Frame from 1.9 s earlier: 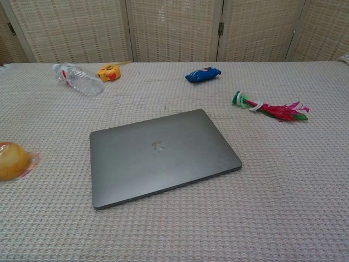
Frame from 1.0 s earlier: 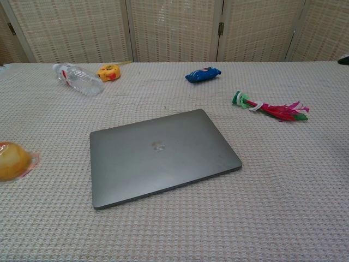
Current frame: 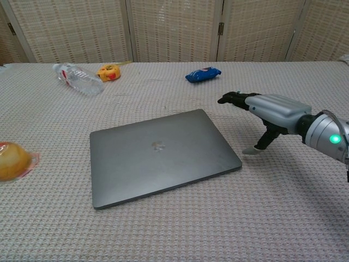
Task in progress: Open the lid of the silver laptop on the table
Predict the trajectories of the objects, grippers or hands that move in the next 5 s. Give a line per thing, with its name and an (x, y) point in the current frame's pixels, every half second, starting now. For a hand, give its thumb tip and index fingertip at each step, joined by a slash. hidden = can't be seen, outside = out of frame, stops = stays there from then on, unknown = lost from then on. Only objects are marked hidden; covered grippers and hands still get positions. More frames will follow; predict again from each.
silver laptop: (160, 152) (153, 153) (134, 152) (117, 151) (117, 151) (117, 151) (117, 151) (117, 151) (118, 150) (121, 142) (128, 132)
left robot hand: outside outside outside outside (0, 128)/(25, 61) (85, 161)/(125, 92) (116, 182)/(158, 123) (106, 192)/(146, 136) (101, 188)/(137, 133) (102, 174)/(131, 128) (115, 136)/(134, 97)
right robot hand: (243, 152)/(218, 102) (228, 160)/(201, 109) (204, 171)/(170, 116) (179, 175)/(140, 121) (260, 121)/(224, 55) (302, 122)/(271, 55) (305, 130)/(275, 66) (302, 135)/(272, 72) (302, 138)/(272, 74) (303, 139)/(273, 75) (297, 142)/(264, 87)

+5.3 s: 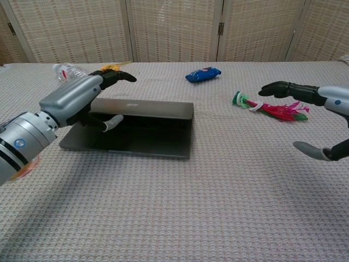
silver laptop: (131, 126) (135, 121) (135, 119) (135, 116) (136, 106) (138, 93) (140, 87) (141, 83) stops
left robot hand: (123, 116)/(136, 80) (129, 105)/(142, 70) (130, 103)/(143, 68) (129, 98)/(143, 63) (131, 79)/(143, 44) (127, 56)/(135, 23) (112, 49)/(113, 19) (96, 48)/(90, 20) (94, 44)/(86, 16) (82, 47)/(76, 16) (44, 64)/(42, 25)
right robot hand: (293, 144)/(259, 94) (247, 160)/(203, 147) (200, 152)/(166, 144) (182, 151)/(153, 144) (179, 150)/(151, 144) (180, 148)/(152, 141) (183, 146)/(155, 139) (186, 144)/(158, 138) (188, 144)/(160, 137) (195, 129)/(166, 120) (263, 95)/(229, 81)

